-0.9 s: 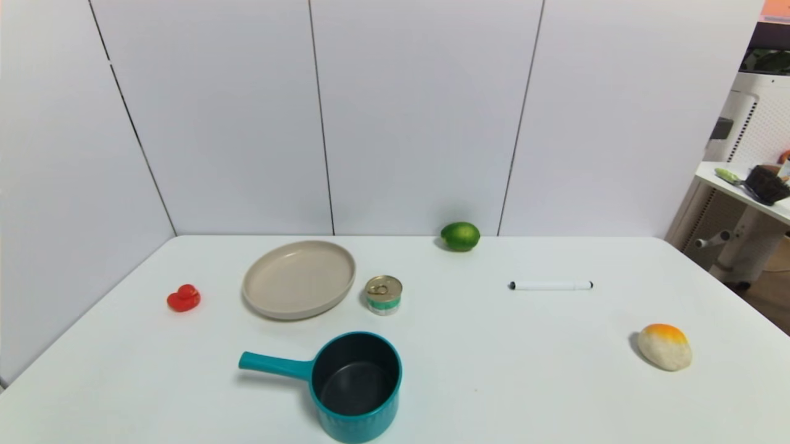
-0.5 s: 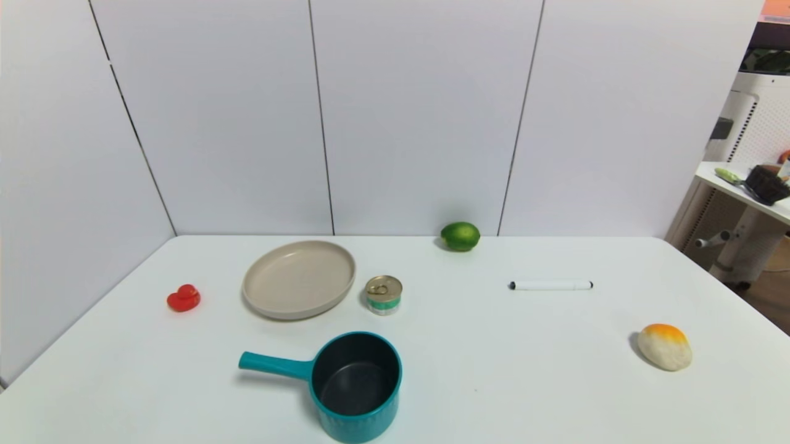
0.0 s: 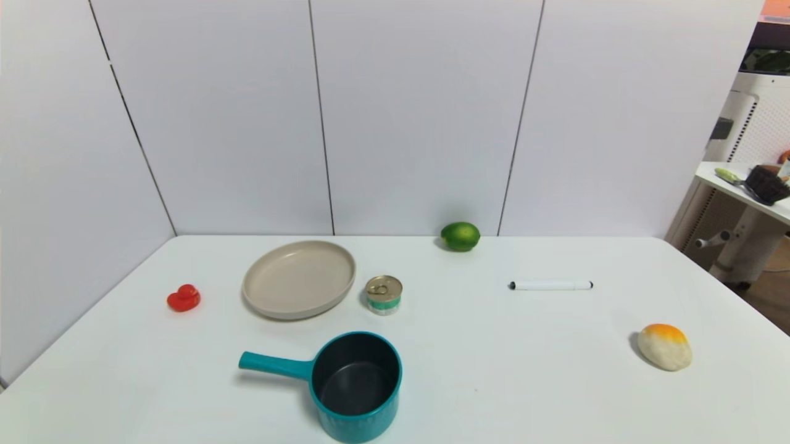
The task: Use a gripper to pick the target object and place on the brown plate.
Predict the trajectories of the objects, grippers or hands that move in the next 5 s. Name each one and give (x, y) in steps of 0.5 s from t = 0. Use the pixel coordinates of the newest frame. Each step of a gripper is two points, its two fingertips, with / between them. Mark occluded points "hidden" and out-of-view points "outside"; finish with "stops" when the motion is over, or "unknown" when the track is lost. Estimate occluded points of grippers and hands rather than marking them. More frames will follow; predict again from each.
teal saucepan: (347, 384) (347, 384) (347, 384) (347, 384) (347, 384) (347, 384) (347, 384) (347, 385) (353, 381) (354, 361) (347, 269)
black robot gripper: outside (23, 222)/(116, 261) (156, 278)/(230, 313) (299, 338)/(352, 369) (312, 347)/(360, 377) (317, 352)/(359, 381) (323, 355)/(358, 382) (344, 356)/(359, 372) (351, 352)/(360, 360) (352, 333)/(361, 340) (338, 250)/(346, 257)

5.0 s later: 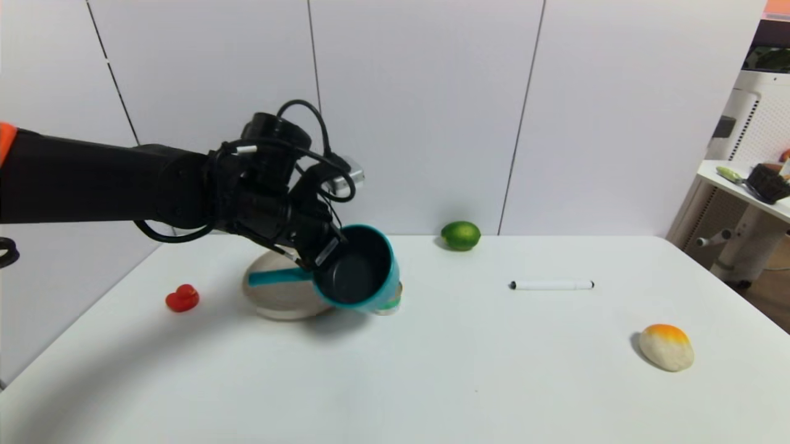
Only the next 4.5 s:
teal saucepan: (347, 269) (316, 245) (306, 259) (307, 262) stops
black robot gripper: (338, 250)/(346, 257) (306, 231)/(312, 237) (291, 242)/(299, 250) (253, 240)/(274, 264) (214, 238)/(250, 277) (104, 331)/(159, 370) (2, 390)/(70, 406) outside outside outside

